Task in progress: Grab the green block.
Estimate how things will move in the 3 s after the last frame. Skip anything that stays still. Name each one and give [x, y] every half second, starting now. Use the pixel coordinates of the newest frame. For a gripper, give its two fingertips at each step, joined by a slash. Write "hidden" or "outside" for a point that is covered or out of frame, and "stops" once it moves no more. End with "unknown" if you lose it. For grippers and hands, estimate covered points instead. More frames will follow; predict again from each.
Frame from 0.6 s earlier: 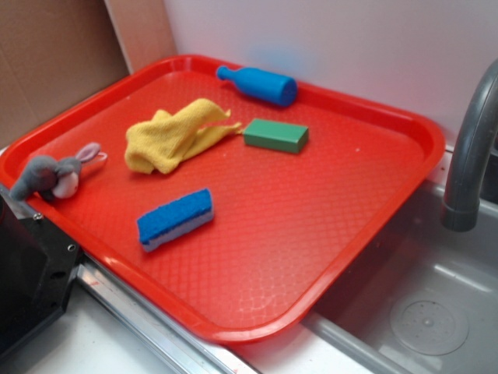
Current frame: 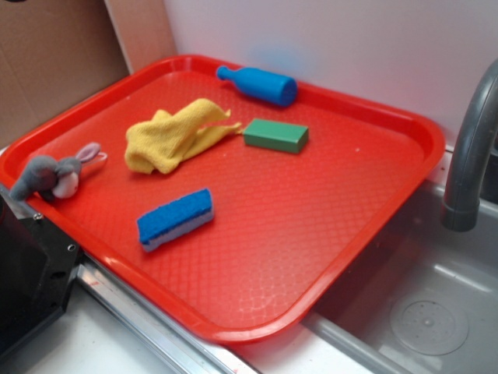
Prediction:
green block: [275, 136] [275, 136] [275, 136] [275, 138] [268, 142] [249, 127] [226, 75]
robot's right gripper: outside/[34, 5] [97, 13]/[106, 32] [221, 64]/[222, 93] [286, 113]/[283, 146] [286, 144]/[278, 171] [264, 125]/[267, 151] [194, 49]/[223, 65]

